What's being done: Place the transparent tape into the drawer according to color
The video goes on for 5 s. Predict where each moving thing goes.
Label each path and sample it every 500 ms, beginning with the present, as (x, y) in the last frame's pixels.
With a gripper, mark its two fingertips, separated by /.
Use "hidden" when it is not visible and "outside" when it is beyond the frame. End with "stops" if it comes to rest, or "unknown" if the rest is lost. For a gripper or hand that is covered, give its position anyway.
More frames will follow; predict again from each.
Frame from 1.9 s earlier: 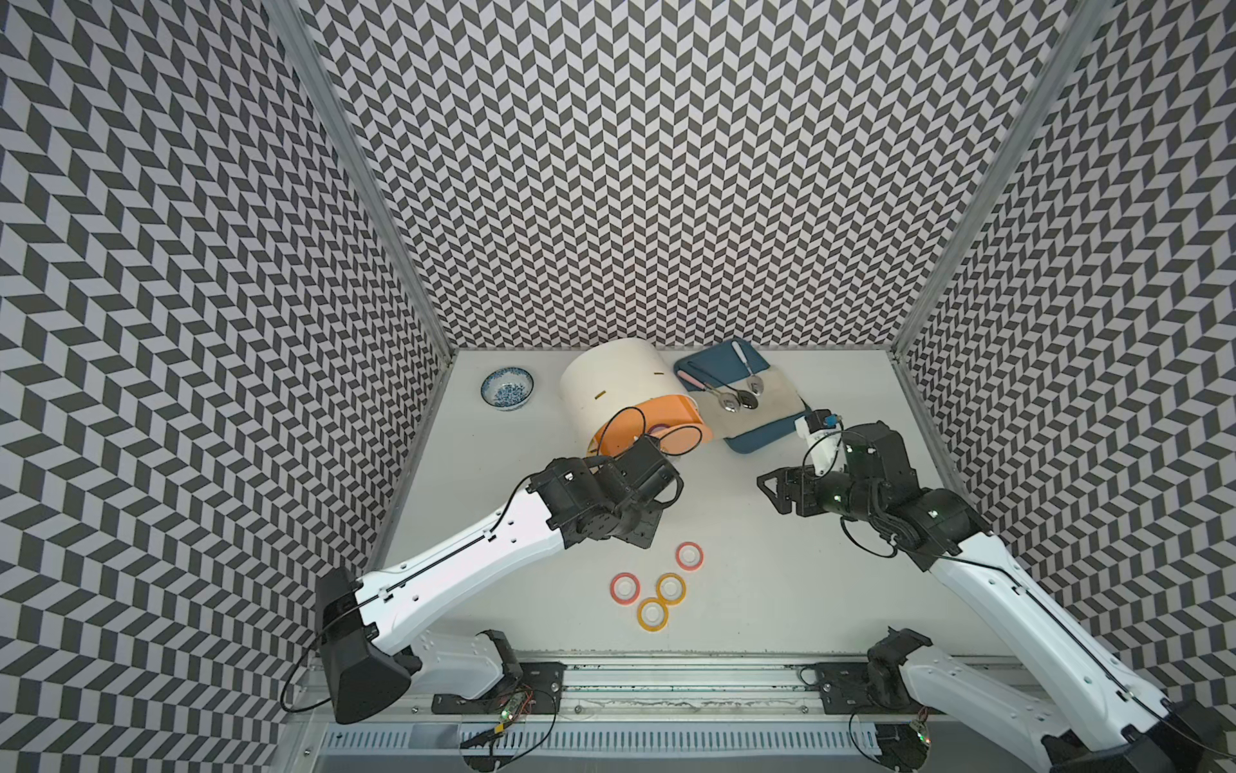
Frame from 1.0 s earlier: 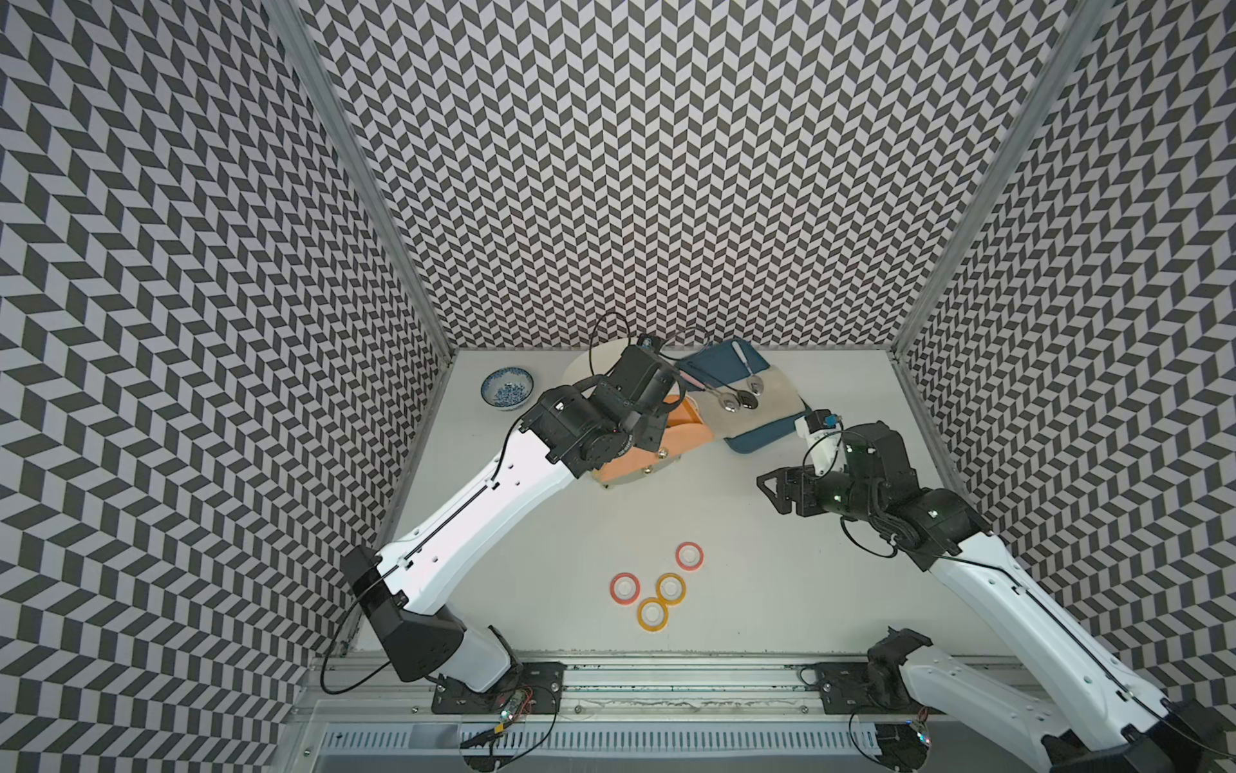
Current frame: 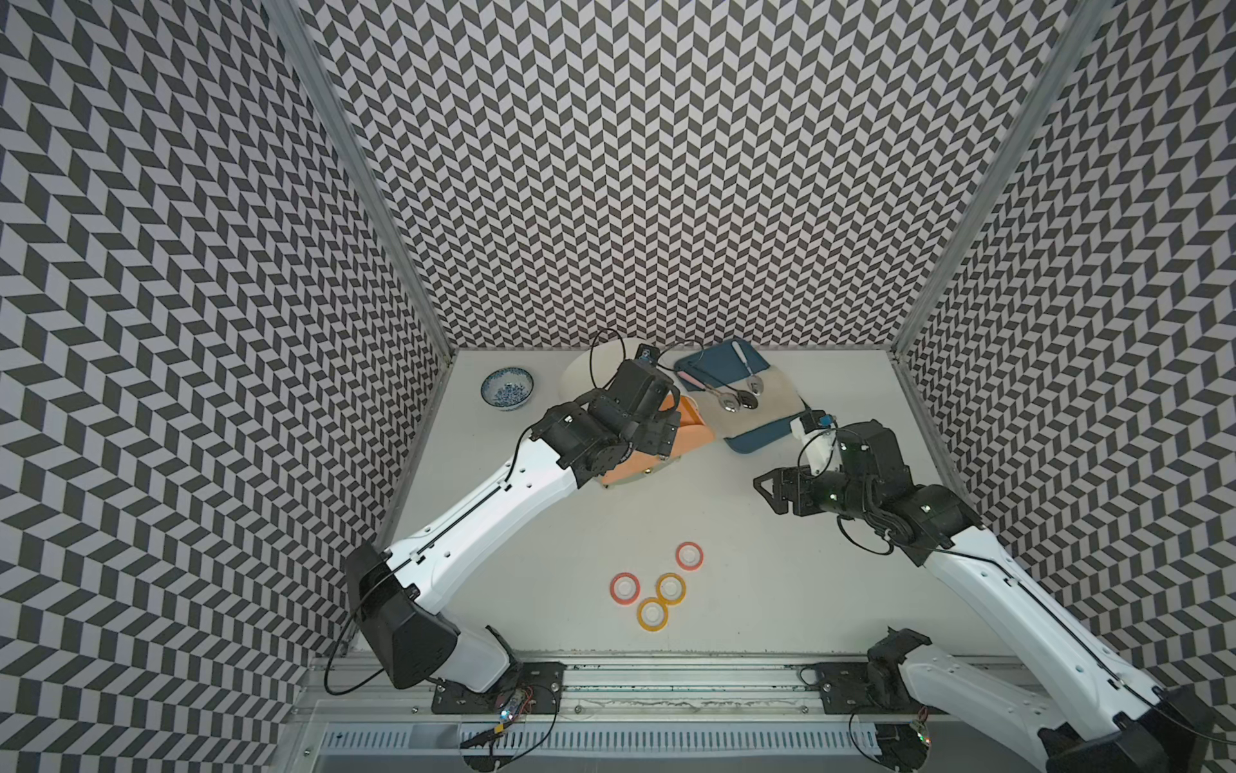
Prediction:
robot's left gripper: (614, 404)/(665, 419) (567, 374)/(624, 376) (573, 384)/(618, 381) stops
robot's right gripper: (755, 483)/(791, 478) (723, 481)/(754, 469) (665, 463)/(688, 449) (647, 450)/(667, 437) (632, 435)/(653, 424) (624, 431)/(646, 420) (644, 446)/(667, 437) (647, 464)/(668, 456) (643, 446)/(663, 443) stops

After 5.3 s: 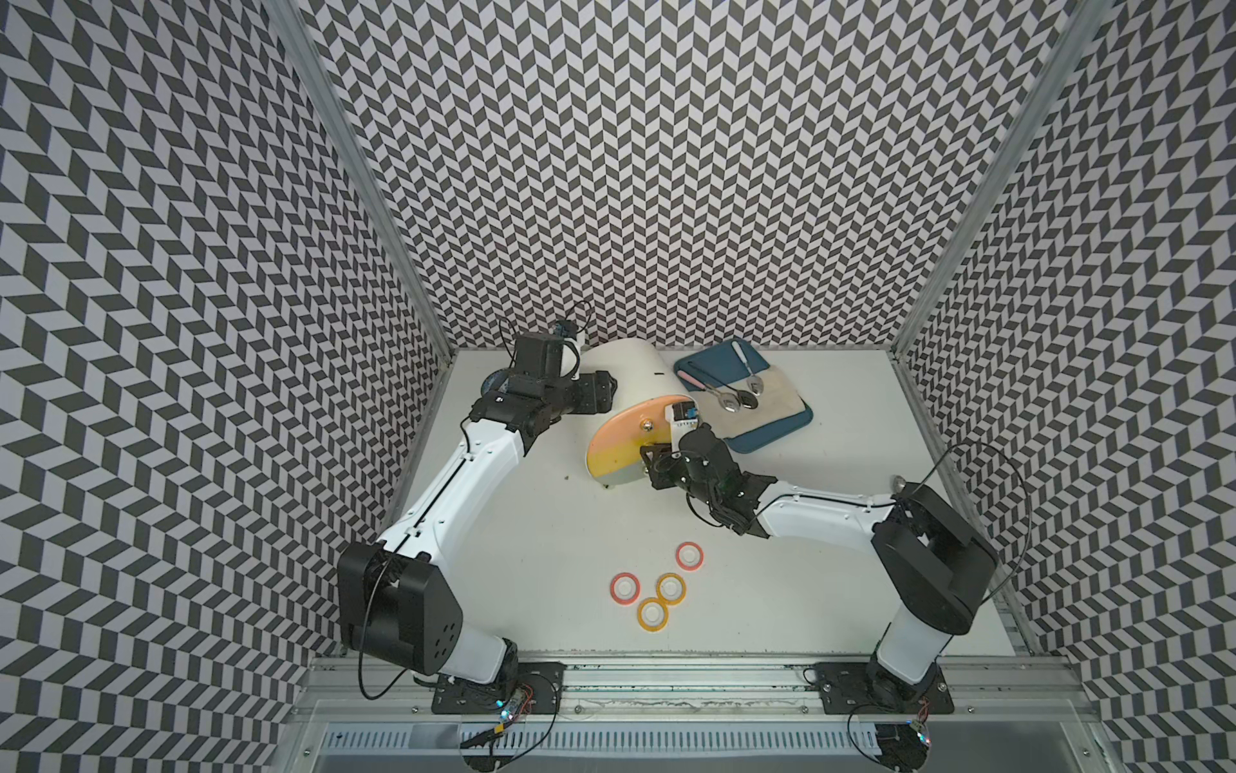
robot's left gripper: (578, 385)/(615, 385) (577, 385)/(614, 385) (577, 385)/(614, 385) (575, 385)/(614, 385) (560, 403)/(605, 400) (539, 422)/(583, 414) stops
robot's right gripper: (641, 449)/(654, 447) (648, 457)/(657, 455) (661, 478)/(671, 476) (660, 486)/(695, 479) (681, 535)/(712, 525) (692, 552)/(714, 544) (688, 553)/(709, 542) (690, 560)/(707, 548) (690, 565)/(703, 555) stops

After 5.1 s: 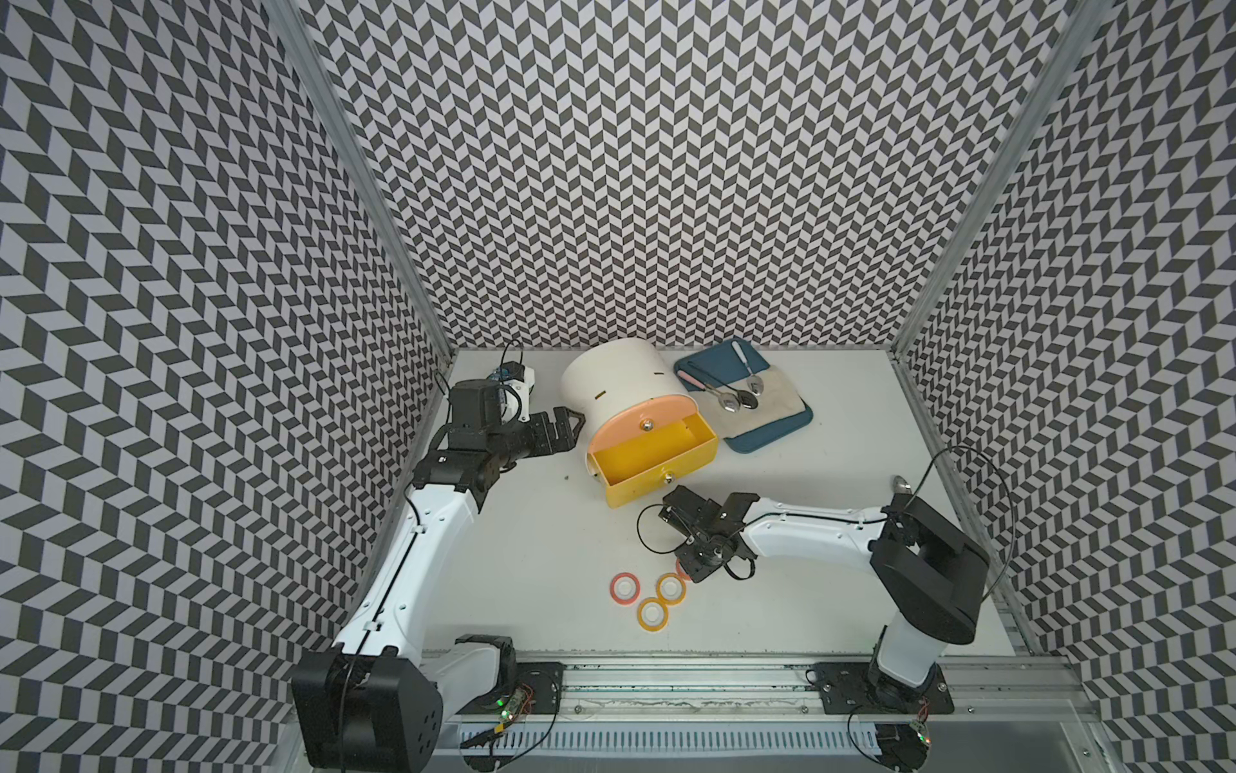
robot's left gripper: (541, 425)/(583, 418) (540, 425)/(582, 418) (540, 425)/(582, 418) (540, 426)/(582, 419) (539, 429)/(582, 421) (539, 430)/(581, 422) (538, 432)/(581, 424) (535, 442)/(578, 435) (535, 461)/(578, 454) (540, 481)/(580, 472) (544, 492)/(583, 482)
robot's right gripper: (696, 565)/(700, 562) (714, 572)/(718, 569) (717, 559)/(718, 558) (701, 584)/(725, 565) (696, 589)/(724, 567) (701, 589)/(722, 572) (701, 587)/(721, 570) (696, 567)/(717, 552) (685, 510)/(708, 497) (678, 441)/(703, 432) (670, 442)/(694, 435)

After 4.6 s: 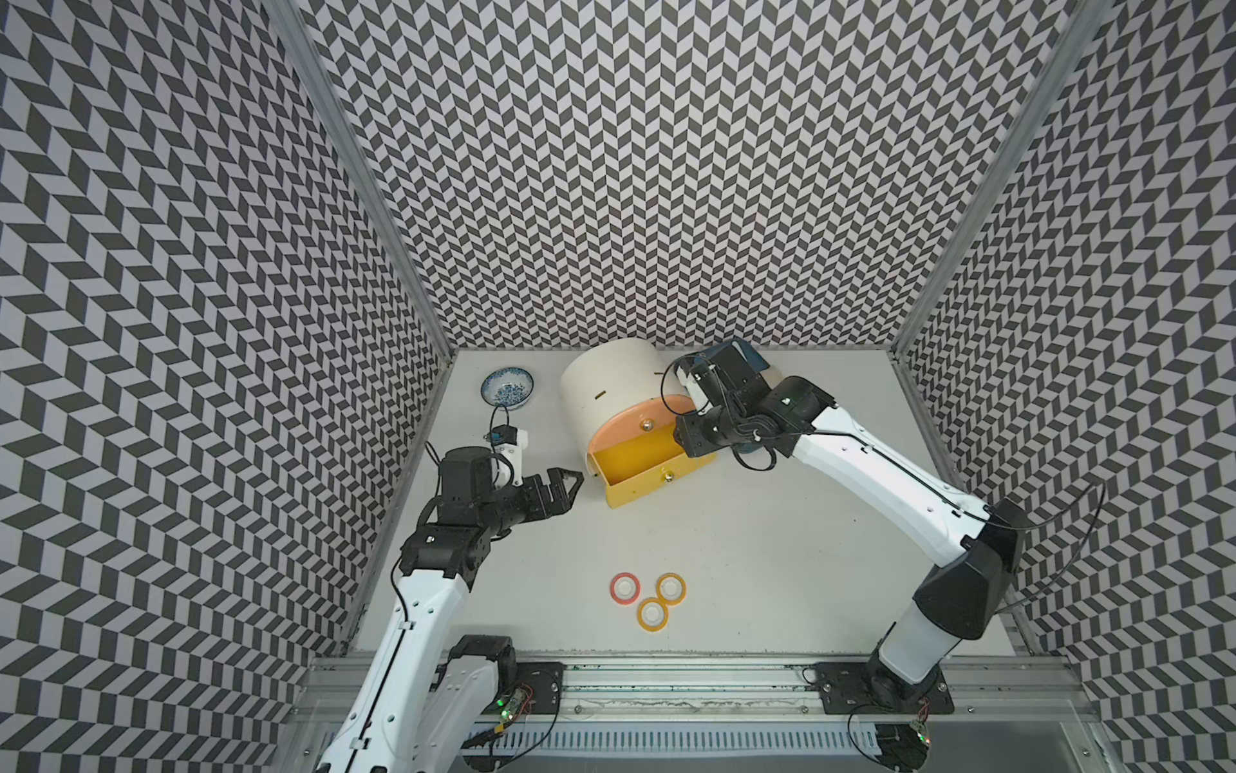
robot's left gripper: (541, 485)/(581, 476) (545, 498)/(584, 486) (561, 521)/(601, 510) (588, 553)/(633, 549) (601, 594)/(651, 602) (607, 577)/(649, 586) (605, 578)/(644, 587) stops
robot's right gripper: (677, 436)/(701, 428) (667, 440)/(691, 433) (661, 440)/(691, 431) (672, 456)/(715, 442) (695, 490)/(740, 475) (704, 492)/(747, 478) stops

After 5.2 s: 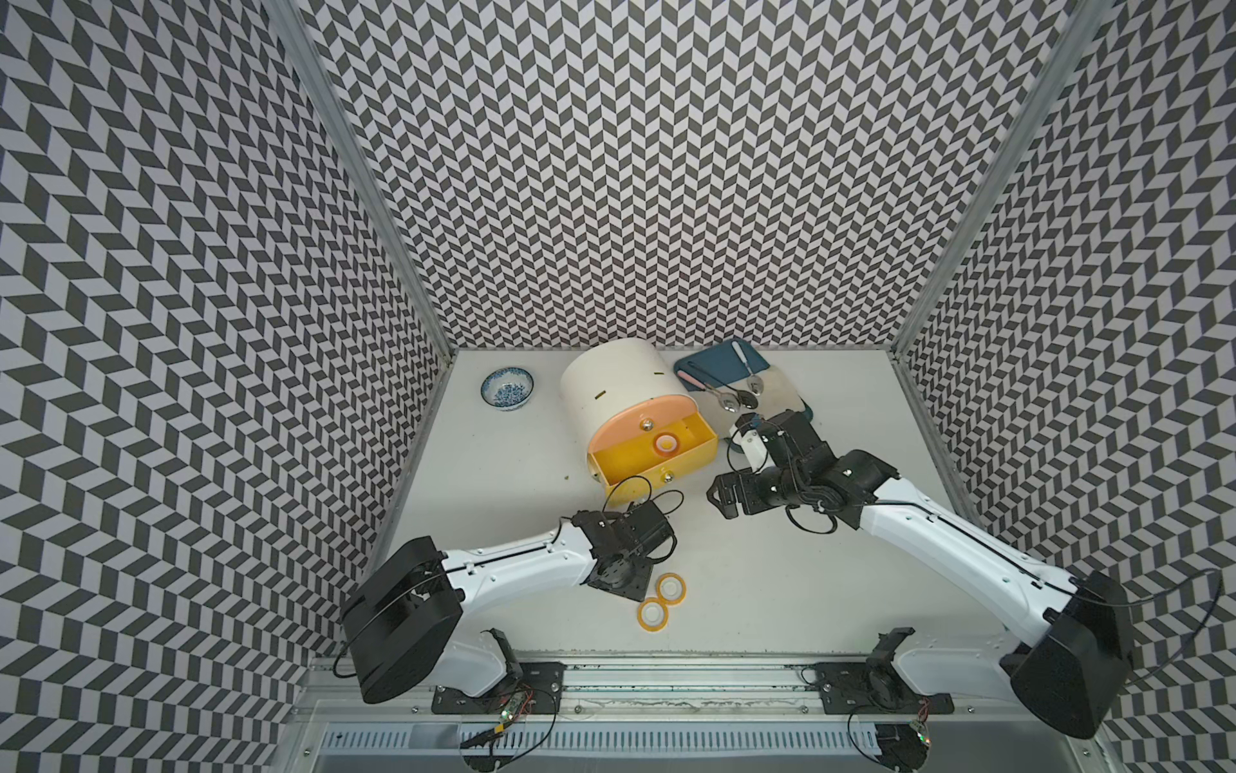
robot's left gripper: (613, 577)/(640, 585) (610, 573)/(638, 581) (617, 542)/(646, 548) (621, 477)/(652, 482) (622, 449)/(652, 453) (604, 451)/(649, 457) (586, 412)/(639, 411) (571, 391)/(615, 381) stops
robot's right gripper: (709, 495)/(752, 483) (709, 495)/(753, 483) (709, 495)/(753, 483) (710, 493)/(753, 482) (711, 491)/(755, 480) (710, 490)/(754, 479) (702, 497)/(736, 487) (679, 481)/(707, 469) (667, 479)/(693, 468) (657, 477)/(679, 468) (648, 462)/(664, 456)

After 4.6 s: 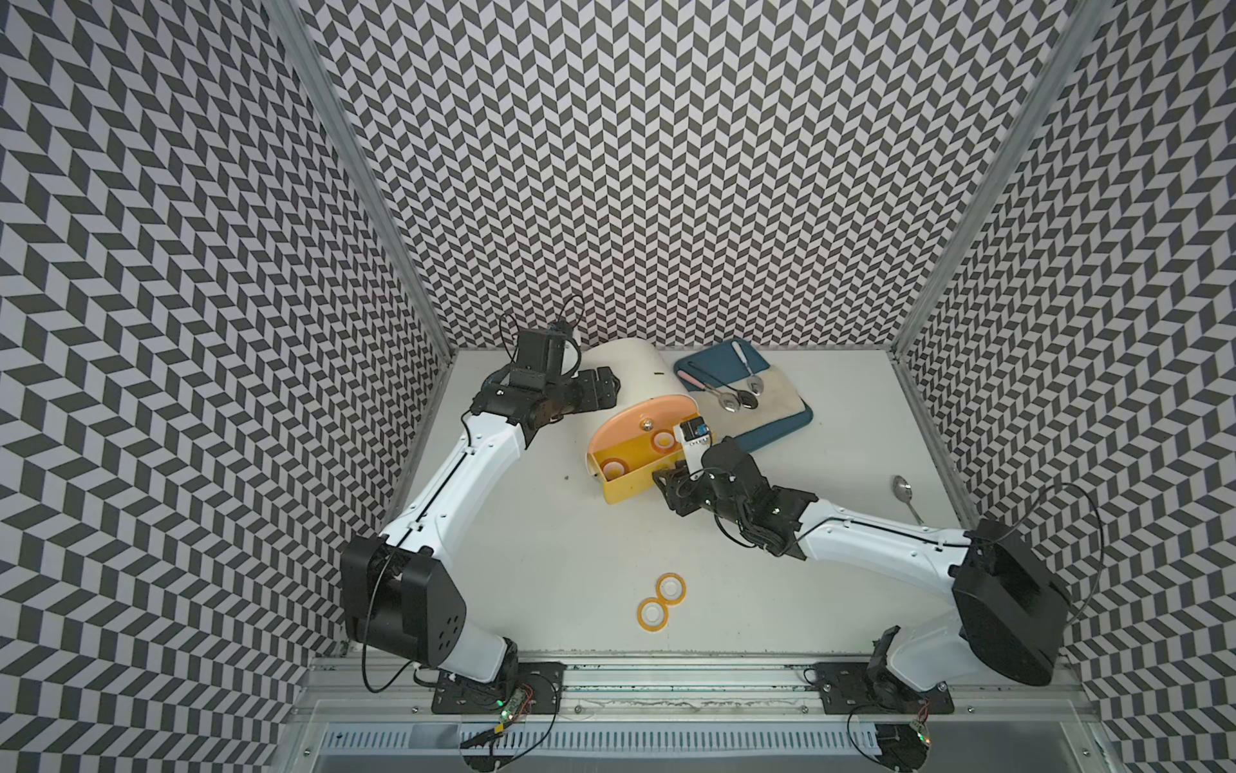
robot's right gripper: (653, 475)/(675, 466) (645, 458)/(661, 452) (635, 446)/(651, 441) (633, 445)/(648, 440) (642, 479)/(661, 474) (640, 474)/(657, 472) (638, 472)/(652, 472) (638, 471)/(651, 472) (639, 470)/(650, 471) (641, 469)/(649, 470) (651, 480)/(658, 480)

